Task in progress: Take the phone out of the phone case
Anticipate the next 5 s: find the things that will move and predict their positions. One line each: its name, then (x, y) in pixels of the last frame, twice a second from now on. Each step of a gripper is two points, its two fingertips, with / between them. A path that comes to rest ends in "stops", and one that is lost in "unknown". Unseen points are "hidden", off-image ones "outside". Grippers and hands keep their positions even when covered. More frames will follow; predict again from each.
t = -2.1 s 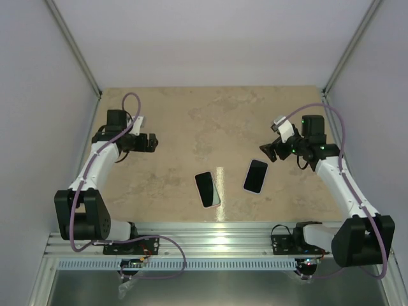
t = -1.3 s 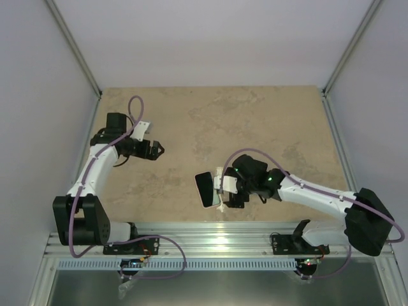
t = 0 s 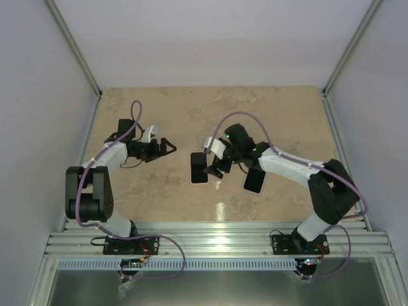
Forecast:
black phone: (199, 168) (199, 168) (199, 167) (198, 166) (199, 165) (200, 165) (200, 163) (201, 157) (201, 120) (200, 108) (201, 111)
pink phone case: (199, 168) (199, 168) (199, 168) (198, 167) (199, 166) (200, 165) (200, 163) (201, 157) (201, 120) (200, 108) (201, 111)
robot's left gripper: (163, 155)/(177, 149) (175, 161)/(185, 155) (185, 161)/(191, 156) (191, 158)/(195, 155) (191, 157)/(195, 154) (195, 156)/(198, 154) (200, 162)/(202, 160) (202, 154)/(203, 153) (200, 114)/(201, 115) (199, 99)/(199, 99) (201, 106)/(201, 107)
robot's right gripper: (205, 171)/(212, 150) (211, 173)/(218, 168) (206, 170)/(210, 169) (207, 165)/(209, 165) (206, 163)/(209, 164) (205, 158)/(211, 158) (206, 158)/(210, 158) (216, 150)/(221, 150) (215, 126)/(216, 119) (206, 116)/(205, 108) (208, 109)/(208, 105)

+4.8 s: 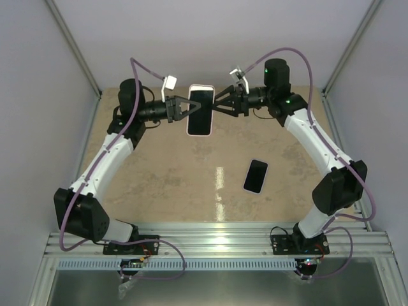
black phone: (200, 110) (203, 113) (211, 106) (212, 115) (209, 119) (209, 119) (208, 119) (207, 117) (207, 114) (208, 108) (210, 102)
pink phone case: (200, 110) (203, 113) (211, 106) (212, 115) (209, 119) (209, 119) (208, 119) (207, 117) (207, 114) (208, 108) (210, 102)
robot's left gripper: (200, 105)/(200, 105) (202, 107)/(203, 108) (195, 117)/(198, 123) (193, 129)/(193, 138) (198, 135)/(197, 143) (198, 138)/(198, 143) (198, 140)/(198, 143) (197, 138)/(197, 141) (194, 134)/(195, 137) (193, 123)/(196, 128) (200, 114)/(202, 118)
robot's right gripper: (212, 107)/(211, 101) (208, 109)/(207, 108) (217, 102)/(216, 101) (218, 109)/(217, 109) (214, 113)/(213, 113) (214, 113)/(213, 113) (213, 113)/(212, 113) (211, 112)/(210, 111) (211, 110)/(211, 110) (213, 104)/(212, 103) (214, 97)/(213, 96)

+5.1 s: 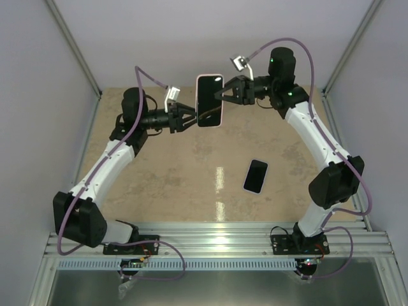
black phone: (210, 101) (207, 102) (206, 113) (200, 118) (193, 124) (188, 125) (187, 126) (187, 126) (186, 128) (186, 129) (188, 126)
pink phone case: (210, 101) (207, 102) (206, 113) (199, 118) (192, 124) (187, 126) stops
robot's left gripper: (201, 113)/(203, 116) (201, 105)/(201, 106) (201, 119)/(201, 119) (195, 122)/(195, 122) (187, 128)/(188, 127) stops
robot's right gripper: (214, 97)/(213, 96) (213, 99)/(212, 99) (204, 118)/(204, 119) (206, 118)/(210, 121) (204, 129)/(215, 123) (189, 128)/(200, 116) (186, 133)/(192, 123) (190, 131)/(194, 123) (189, 131)/(192, 124) (191, 131)/(191, 129) (194, 124)/(194, 123)

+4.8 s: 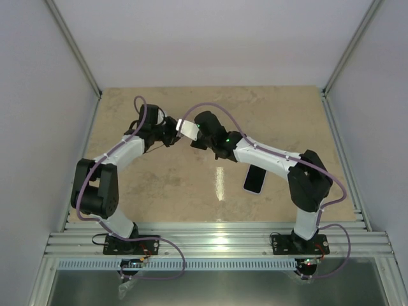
black phone: (186, 129) (191, 124) hidden hidden (228, 123) stops
pink phone case: (186, 129) (186, 126) (180, 126) (188, 115) (197, 119) (198, 122) stops
robot's left gripper: (186, 131)/(187, 129) (181, 133)/(182, 131) (176, 132)/(177, 131) (182, 121)/(183, 120) (193, 123)/(194, 122) (193, 125)/(194, 125) (185, 125)/(199, 116) (168, 108)/(182, 98) (164, 103)/(180, 95) (179, 115)/(193, 112) (202, 142)/(213, 137)
robot's right gripper: (192, 128)/(193, 126) (206, 108)/(207, 106) (218, 105)/(219, 103) (228, 118)/(229, 116) (229, 120)/(230, 119) (228, 125)/(229, 123) (228, 125)/(229, 124) (224, 138)/(229, 130) (216, 131)/(229, 113) (253, 136)/(267, 118) (259, 169)/(267, 161)

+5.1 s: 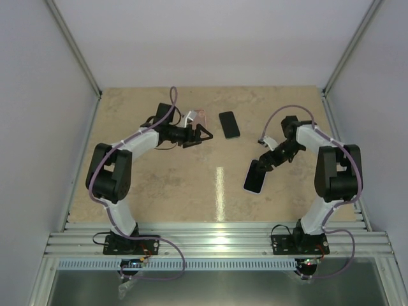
phone in lavender case: (256, 177) (256, 177) (256, 177) (239, 181) (238, 181) (238, 181) (238, 181) (239, 181) (236, 171) (235, 168) (239, 139)
robot's left gripper: (202, 142)/(213, 137) (200, 140)/(211, 136) (197, 141)/(210, 137) (190, 156)/(202, 152) (207, 149)/(215, 169) (225, 160)/(220, 181) (230, 169)/(222, 189) (233, 170)/(227, 186) (231, 159)/(225, 177) (229, 157)/(224, 176) (219, 126)/(222, 151)
robot's right gripper: (257, 170)/(267, 164) (262, 164)/(279, 165) (257, 168)/(271, 174) (222, 165)/(232, 168) (254, 149)/(264, 143) (266, 151)/(276, 145) (265, 153)/(275, 148) (264, 158)/(271, 154) (244, 169)/(247, 167) (238, 168)/(239, 168) (241, 144)/(241, 143)

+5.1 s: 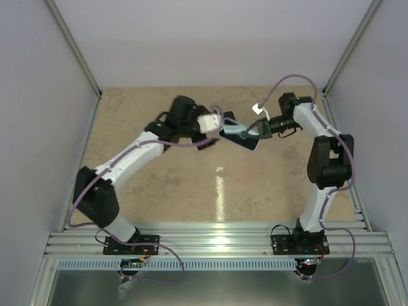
phone in lavender case: (240, 135) (230, 100) (223, 116) (222, 117) (224, 126) (220, 142) (232, 146) (224, 164) (220, 189) stops
robot's left gripper: (212, 116)/(219, 140) (199, 100)/(206, 109) (202, 102)/(202, 106) (209, 108)/(208, 110) (210, 116)/(210, 117) (211, 129)/(211, 129) (224, 132)/(224, 132) (218, 150)/(218, 151) (217, 174)/(217, 174) (217, 178)/(218, 179) (218, 173)/(218, 173)
robot's right gripper: (243, 135)/(243, 135) (236, 101)/(236, 100) (230, 116)/(229, 115) (228, 117)/(227, 116) (231, 122)/(228, 113) (228, 133)/(226, 126) (232, 151)/(230, 145) (230, 159)/(228, 152) (220, 171)/(219, 166) (218, 176)/(216, 172) (221, 174)/(219, 171)

